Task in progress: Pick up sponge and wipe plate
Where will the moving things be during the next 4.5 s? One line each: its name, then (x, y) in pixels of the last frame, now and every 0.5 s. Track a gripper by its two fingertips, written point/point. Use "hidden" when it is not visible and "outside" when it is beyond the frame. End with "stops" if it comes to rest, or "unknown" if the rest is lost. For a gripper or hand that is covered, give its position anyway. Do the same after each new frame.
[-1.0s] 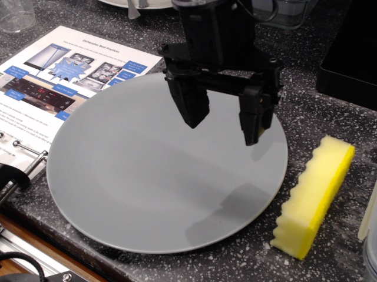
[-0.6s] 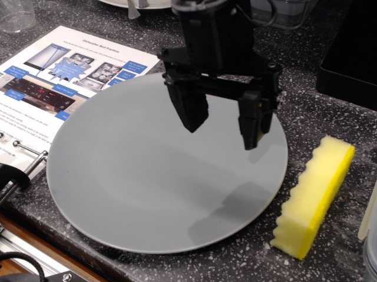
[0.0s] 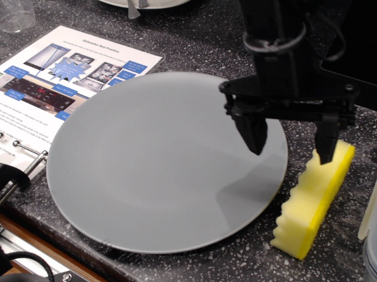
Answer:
yellow sponge: (313, 197) (313, 197) (313, 198) (282, 170) (239, 155) (209, 156) (185, 141) (148, 119) (101, 93) (118, 113)
black robot gripper: (258, 155)/(325, 163) (288, 186)/(353, 198) (290, 197)/(342, 207) (267, 164)/(298, 171) (224, 146)/(248, 152) (192, 148)/(213, 154) (166, 133)/(185, 138) (130, 112)/(147, 116) (87, 87)/(104, 90) (119, 112)/(137, 116)

